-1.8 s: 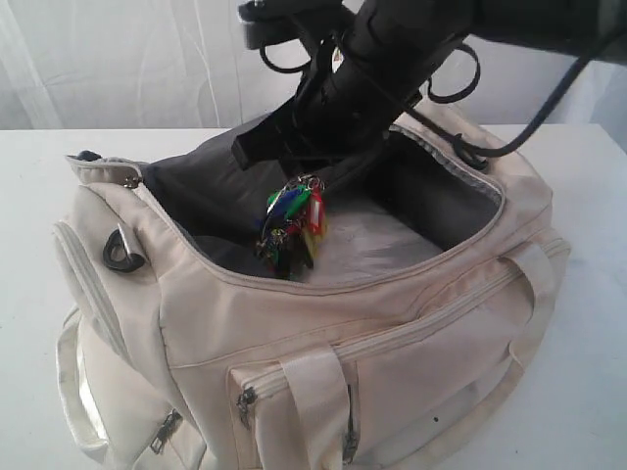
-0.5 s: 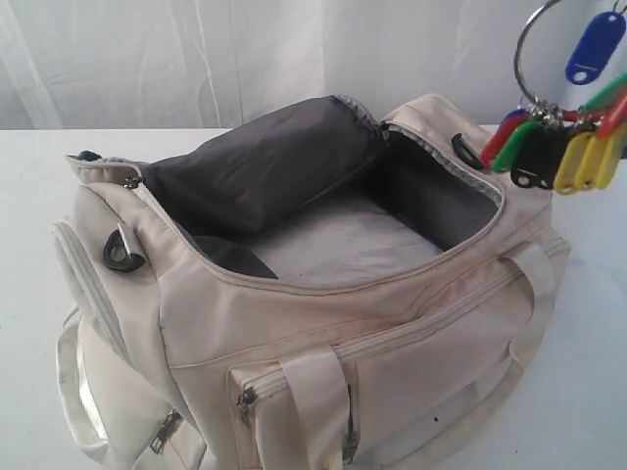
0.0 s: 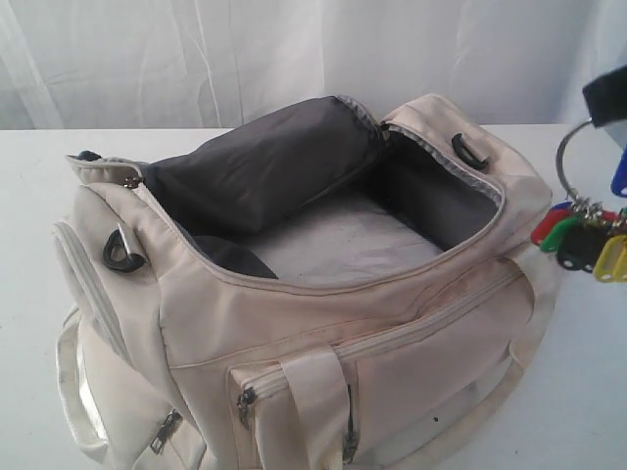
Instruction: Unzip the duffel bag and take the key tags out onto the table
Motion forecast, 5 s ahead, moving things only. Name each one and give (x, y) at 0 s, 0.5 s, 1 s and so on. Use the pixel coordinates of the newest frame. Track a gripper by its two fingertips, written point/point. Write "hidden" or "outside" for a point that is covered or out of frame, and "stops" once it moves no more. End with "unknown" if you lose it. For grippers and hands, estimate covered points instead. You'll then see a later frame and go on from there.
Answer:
ring of colorful key tags: (593, 215) (607, 340) (593, 384) (578, 379) stops
robot's right gripper: outside outside (592, 313)/(622, 302) (566, 302)/(613, 286) (586, 302)/outside outside outside stops

